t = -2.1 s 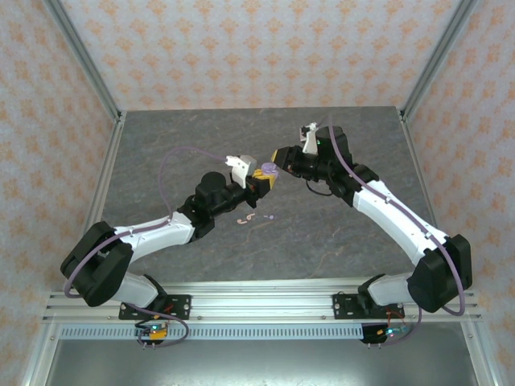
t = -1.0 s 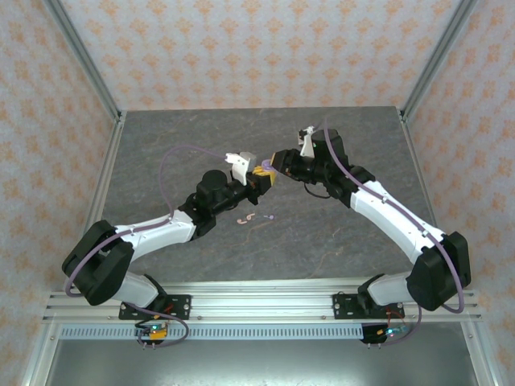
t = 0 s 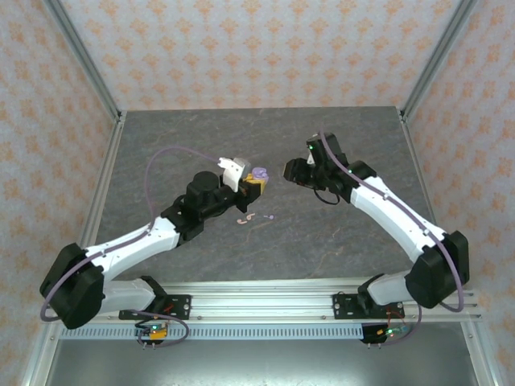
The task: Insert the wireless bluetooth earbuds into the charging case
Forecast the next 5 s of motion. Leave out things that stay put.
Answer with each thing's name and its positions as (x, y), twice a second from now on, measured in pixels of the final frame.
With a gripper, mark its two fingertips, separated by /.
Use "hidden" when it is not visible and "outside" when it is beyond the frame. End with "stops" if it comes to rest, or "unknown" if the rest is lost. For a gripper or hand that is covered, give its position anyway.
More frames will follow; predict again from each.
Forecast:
purple charging case: (260, 175) (250, 183) (247, 186) (247, 186) (247, 187) (247, 188) (247, 188) (247, 189) (247, 189) (244, 187) (250, 193)
purple earbud: (270, 217) (270, 217) hidden hidden (270, 216) (272, 215) (272, 215) (272, 215) (273, 216) (273, 216) (291, 211)
robot's left gripper: (259, 179)/(262, 181) (249, 187)/(253, 189) (247, 190)/(250, 193) (247, 190)/(250, 193) (247, 191)/(250, 194) (247, 192)/(250, 194) (247, 192)/(250, 194) (247, 192)/(250, 195) (246, 193)/(249, 196) (244, 191)/(247, 194) (250, 196)/(253, 198)
robot's right gripper: (288, 172)/(300, 175) (272, 205)/(283, 206) (263, 220)/(270, 220) (264, 219)/(270, 220) (266, 215)/(274, 215) (265, 212)/(274, 212) (266, 212)/(274, 212) (267, 212)/(274, 211) (269, 212)/(274, 212) (270, 212)/(275, 211) (287, 207)/(292, 207)

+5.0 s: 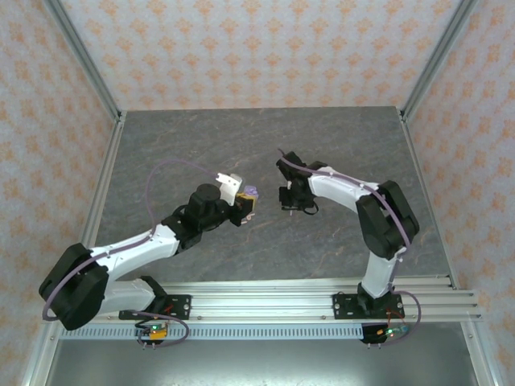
purple charging case: (250, 193) (258, 192) (264, 193) (269, 189) (270, 188) (270, 187) (270, 186) (271, 185) (272, 185) (273, 184) (276, 191)
purple earbud: (291, 211) (285, 197) (277, 188) (273, 186) (272, 186) (272, 186) (272, 186) hidden hidden (276, 185) (279, 193)
robot's left gripper: (250, 196)/(253, 198) (257, 195)/(260, 197) (263, 197)/(266, 199) (269, 191)/(272, 194) (270, 189)/(273, 191) (271, 188)/(273, 190) (271, 188)/(274, 190) (271, 186)/(274, 188) (271, 186)/(273, 188) (272, 187)/(275, 189) (275, 194)/(277, 198)
robot's right gripper: (287, 207)/(292, 207) (280, 190)/(285, 190) (273, 179)/(277, 180) (268, 177)/(272, 178) (267, 177)/(271, 177) (268, 176)/(272, 177) (268, 175)/(273, 176) (268, 176)/(272, 176) (265, 177)/(272, 177) (277, 169)/(287, 170) (288, 178)/(293, 179)

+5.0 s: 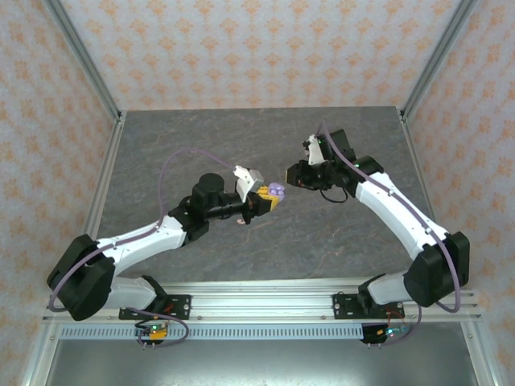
purple charging case: (276, 191) (278, 199) (282, 199) (282, 199) (282, 192) (268, 168) hidden hidden (274, 156) stops
robot's left gripper: (275, 195)/(277, 198) (277, 203)/(278, 206) (281, 201)/(282, 205) (281, 199)/(282, 203) (280, 192)/(283, 195) (267, 171)/(270, 171) (273, 162)/(276, 161) (272, 158)/(276, 158) (268, 157)/(277, 156) (255, 159)/(270, 158) (225, 158)/(241, 160)
robot's right gripper: (287, 179)/(292, 180) (282, 184)/(284, 184) (278, 186)/(280, 187) (278, 187)/(280, 187) (290, 182)/(295, 183) (315, 181)/(321, 183) (314, 193)/(321, 195) stops

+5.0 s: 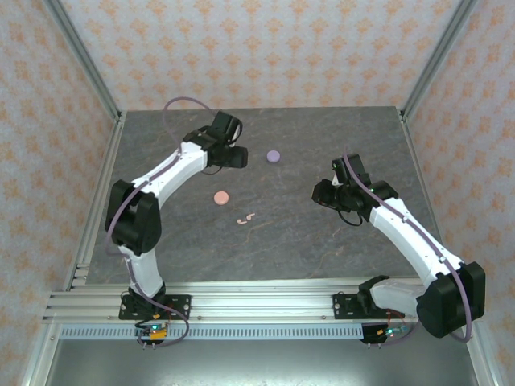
pink charging case: (221, 198) (221, 198) (221, 198) (221, 198) (224, 198) (237, 197) (250, 197) (258, 196) stops
robot's left gripper: (225, 158)/(241, 159) (206, 183)/(225, 186) (207, 193)/(227, 198) (213, 197)/(230, 201) (216, 198)/(230, 201) (236, 198)/(248, 201) (250, 195)/(267, 198) (250, 184)/(267, 186) (245, 177)/(251, 177) (248, 185)/(252, 185) (247, 188)/(252, 188)
robot's right gripper: (316, 195)/(324, 197) (316, 195)/(324, 198) (316, 196)/(324, 199) (316, 197)/(325, 199) (316, 197)/(324, 200) (316, 200)/(324, 202) (315, 203)/(323, 205) (306, 207)/(314, 209) (277, 204)/(282, 206) (267, 202)/(269, 203) (266, 197)/(268, 198)

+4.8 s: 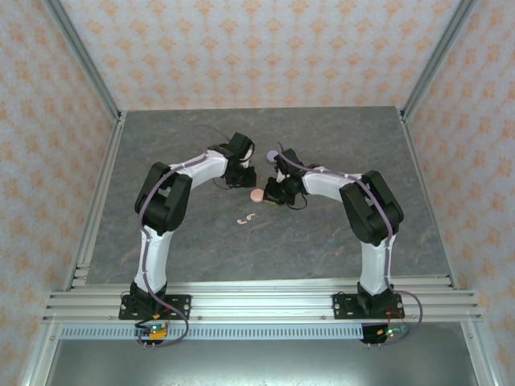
robot's left gripper: (248, 185)/(252, 185) (245, 194)/(250, 194) (244, 198)/(249, 198) (244, 201)/(250, 201) (240, 194)/(248, 193) (239, 195)/(249, 193) (243, 196)/(253, 193) (243, 199)/(253, 196) (242, 200)/(252, 197) (245, 201)/(254, 197) (250, 199)/(257, 196)
robot's right gripper: (265, 199)/(267, 200) (267, 195)/(269, 196) (269, 195)/(271, 196) (268, 194)/(271, 195) (278, 192)/(283, 194) (270, 191)/(276, 195) (264, 196)/(270, 199) (264, 196)/(269, 199) (261, 194)/(266, 198) stops

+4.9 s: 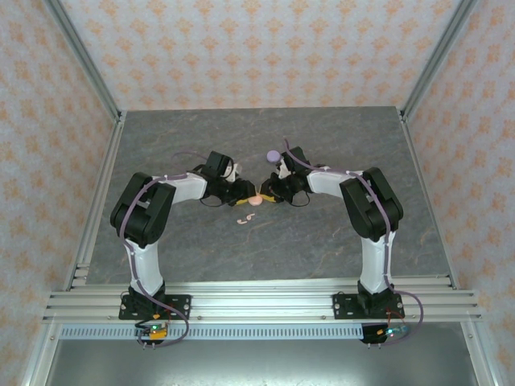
pink charging case: (255, 199) (255, 199) (256, 198) (256, 198) (257, 198) (256, 193) (257, 168) (263, 164) (267, 166) (269, 166) (270, 162)
robot's left gripper: (248, 200)/(256, 196) (251, 199)/(257, 195) (254, 197)/(259, 193) (258, 191)/(263, 187) (254, 198)/(261, 194) (256, 194)/(259, 192) (255, 165)/(258, 164) (261, 157)/(264, 157) (269, 161)/(271, 162) (271, 161)/(273, 162) (267, 158)/(273, 161)
robot's right gripper: (260, 195)/(263, 197) (261, 195)/(264, 196) (264, 194)/(267, 196) (265, 196)/(267, 198) (264, 196)/(267, 198) (270, 190)/(273, 193) (279, 169)/(286, 172) (276, 169)/(281, 170) (272, 169)/(276, 169) stops

